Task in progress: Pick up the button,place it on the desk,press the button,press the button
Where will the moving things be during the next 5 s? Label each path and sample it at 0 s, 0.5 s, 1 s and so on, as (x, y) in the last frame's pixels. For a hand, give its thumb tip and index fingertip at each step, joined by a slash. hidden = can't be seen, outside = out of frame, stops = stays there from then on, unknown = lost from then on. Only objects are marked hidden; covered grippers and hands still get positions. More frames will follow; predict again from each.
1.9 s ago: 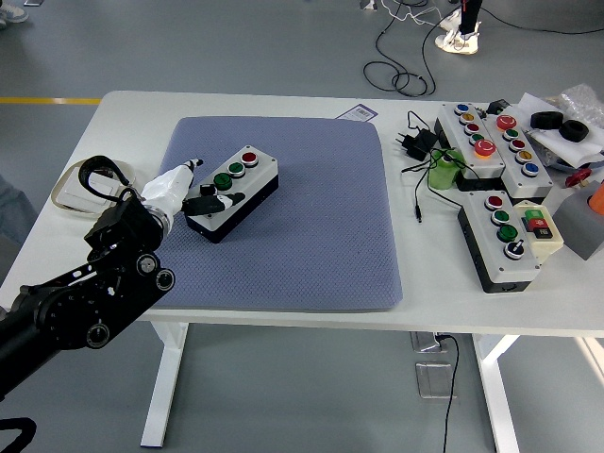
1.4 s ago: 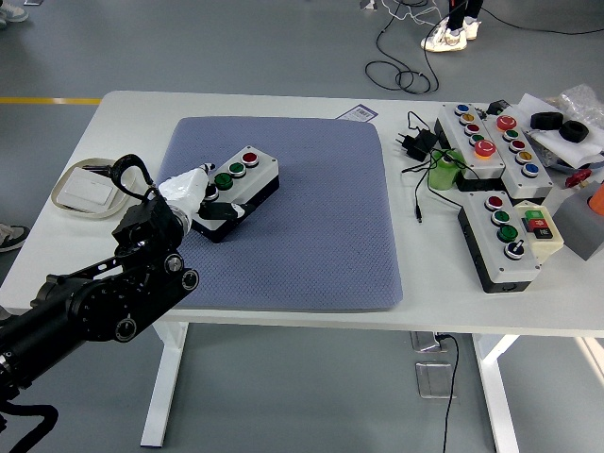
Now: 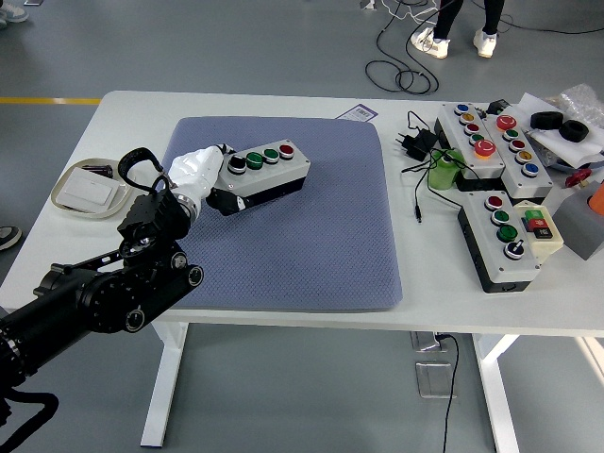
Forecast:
grey push-button control box: (261, 177) (287, 174) (325, 190) (318, 216) (304, 219) (295, 225) (290, 226) stops
white and black robot hand: (251, 203)/(235, 153) (275, 201)/(262, 147) (302, 220)/(301, 158) (292, 241)/(299, 183) (279, 243)/(286, 187) (272, 249)/(280, 194) (266, 250)/(274, 187) (260, 213)/(262, 134) (253, 197)/(265, 141) (257, 202)/(275, 172) (274, 214)/(291, 190)

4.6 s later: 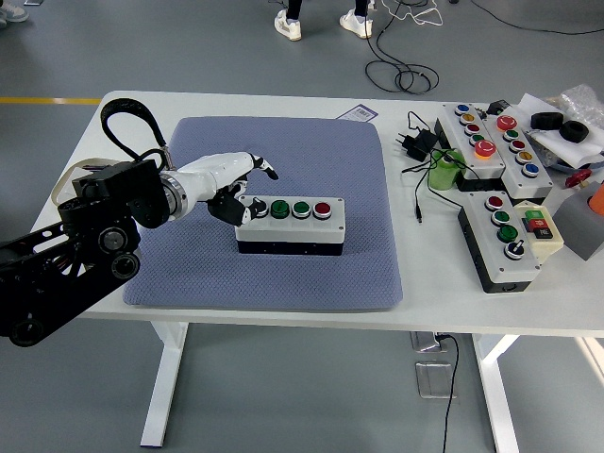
white and black robot hand: (259, 204)/(277, 178) (277, 217)/(295, 193) (284, 223)/(300, 202) (285, 226)/(300, 204) (284, 229)/(300, 206) (284, 231)/(300, 207) (298, 224)/(313, 204) (308, 223)/(324, 204) (306, 227)/(322, 206) (301, 223)/(316, 204) (290, 164)/(297, 137)

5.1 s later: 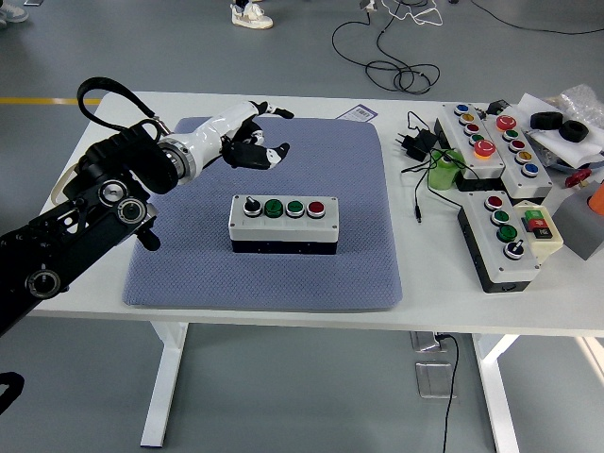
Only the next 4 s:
white and black robot hand: (287, 146)/(292, 116) (165, 42)/(172, 53) (102, 69)/(122, 80) (70, 84)/(97, 96) (63, 92)/(92, 104) (58, 93)/(86, 103) (54, 91)/(80, 103) (54, 89)/(80, 101) (57, 87)/(85, 99)

